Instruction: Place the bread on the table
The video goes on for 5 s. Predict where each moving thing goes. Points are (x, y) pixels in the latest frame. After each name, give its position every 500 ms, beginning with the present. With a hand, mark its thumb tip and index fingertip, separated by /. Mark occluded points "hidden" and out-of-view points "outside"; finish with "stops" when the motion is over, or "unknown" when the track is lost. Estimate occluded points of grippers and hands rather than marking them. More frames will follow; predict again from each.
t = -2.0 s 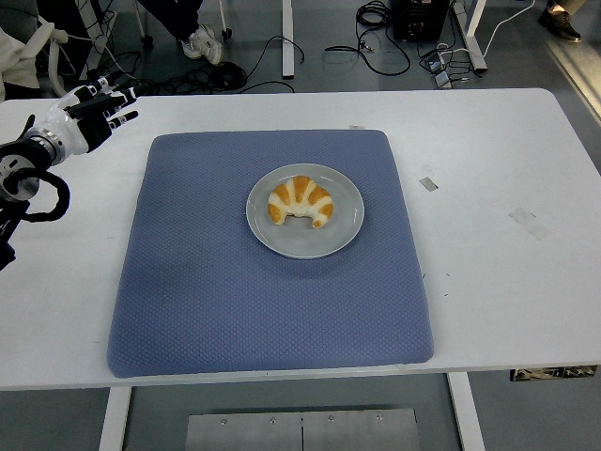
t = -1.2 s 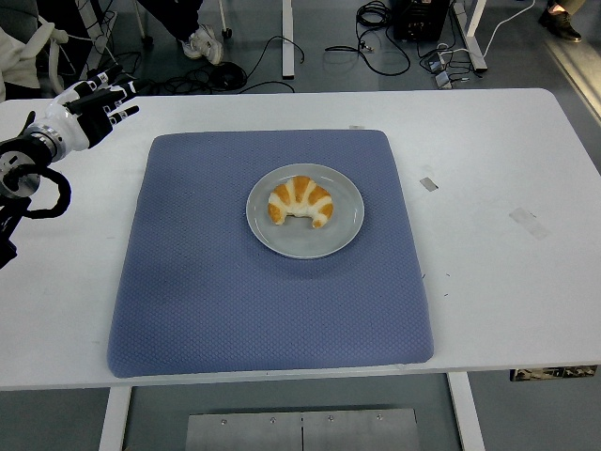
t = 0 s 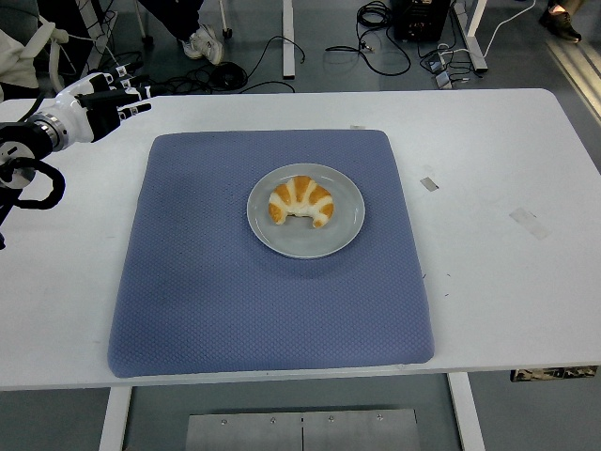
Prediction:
white and black robot hand: (152, 92)/(140, 64) (186, 105)/(163, 68) (226, 128)/(213, 77) (259, 159)/(261, 97) (276, 187)/(290, 123) (291, 211)/(310, 150) (290, 217)/(309, 156) (301, 221)/(320, 160) (301, 221)/(320, 160) (298, 221)/(318, 161) (294, 217)/(312, 156)

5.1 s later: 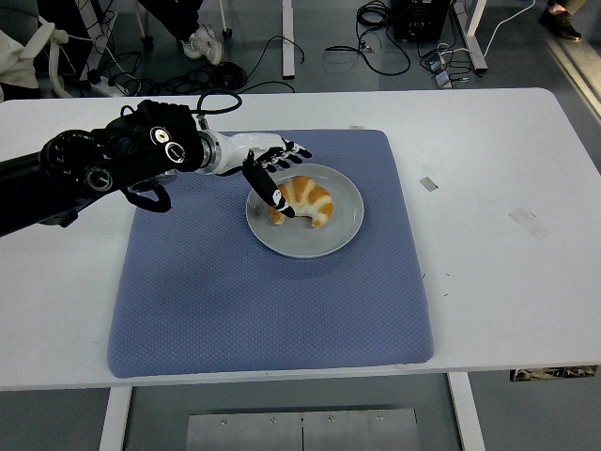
croissant bread: (300, 200) (300, 198) (300, 199) (300, 201) (299, 206) (298, 210) (297, 208) (300, 196) (261, 185) (220, 180) (190, 189)
white and black robot hand: (293, 216)/(311, 156) (294, 219)/(312, 160) (292, 213)/(309, 165) (296, 207)/(312, 171) (302, 210)/(319, 176) (299, 209)/(314, 184) (299, 204)/(313, 185) (302, 192)/(315, 174) (262, 180)/(275, 163) (222, 174)/(233, 157) (192, 183)/(202, 166)

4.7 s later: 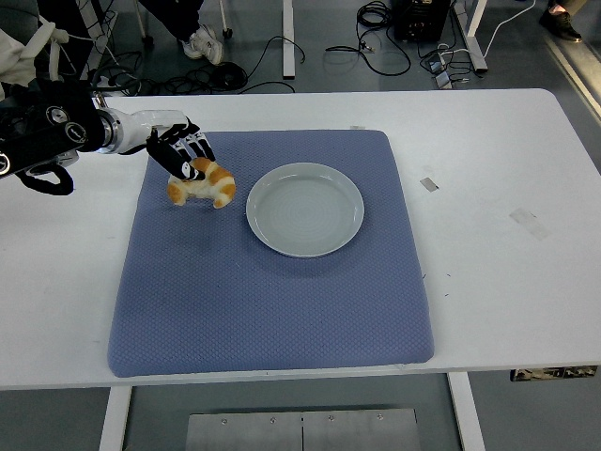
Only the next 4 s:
croissant bread: (202, 183) (182, 193) stops
white and black robot hand: (204, 177)/(214, 160) (184, 188)/(194, 171) (185, 187)/(195, 168) (186, 189)/(197, 164) (189, 192)/(200, 158) (191, 190)/(201, 140) (192, 170)/(195, 111) (180, 124)/(167, 77) (159, 90)/(137, 55)

